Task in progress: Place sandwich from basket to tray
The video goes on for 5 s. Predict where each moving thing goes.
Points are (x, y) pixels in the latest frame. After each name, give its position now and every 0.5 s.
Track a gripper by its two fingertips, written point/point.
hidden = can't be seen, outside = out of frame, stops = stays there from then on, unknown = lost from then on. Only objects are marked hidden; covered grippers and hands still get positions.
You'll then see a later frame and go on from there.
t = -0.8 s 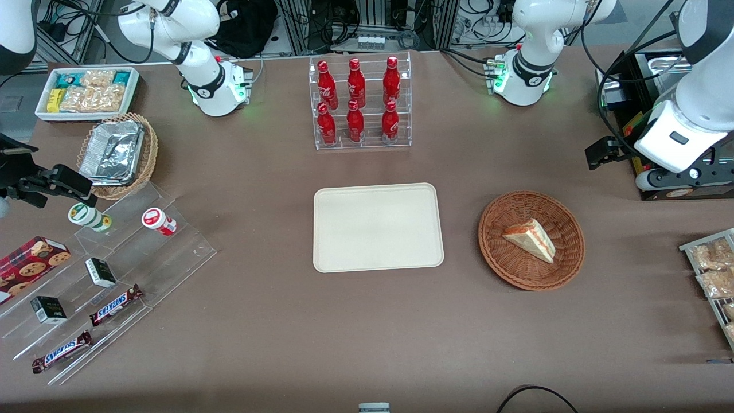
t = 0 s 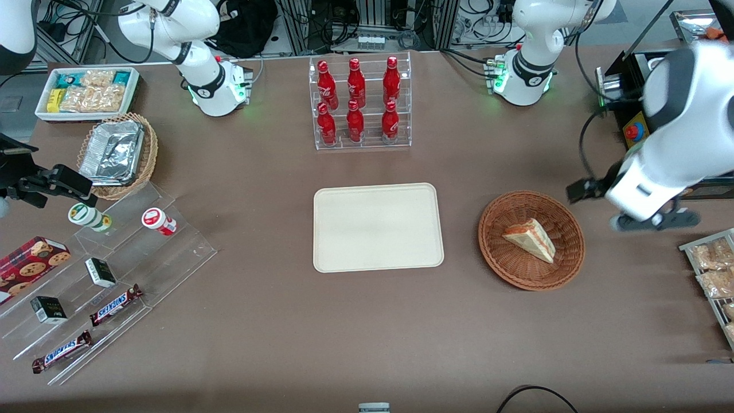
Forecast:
triangular sandwich: (531, 240) (531, 240) (531, 240) (531, 240) (531, 240) (530, 240) (504, 233) (478, 227) (434, 228) (388, 231) (382, 229)
gripper: (573, 198)/(616, 195) (541, 237)/(573, 225) (535, 236)/(553, 213) (533, 235)/(547, 210) (526, 241)/(539, 216) (524, 239)/(533, 222) (535, 229)/(539, 223) (496, 211)/(500, 207) (416, 197)/(421, 196) (384, 213)/(389, 212) (377, 212)/(384, 212)

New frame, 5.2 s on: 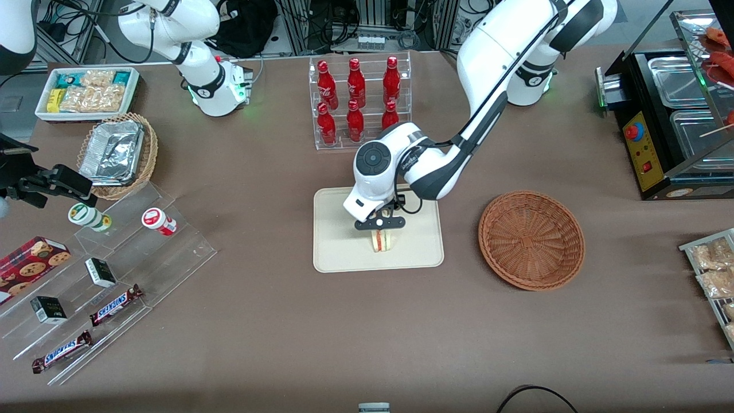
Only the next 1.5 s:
gripper: (373, 213)/(387, 212) (383, 206)/(417, 199) (474, 180)/(515, 167) (573, 156)/(620, 149)

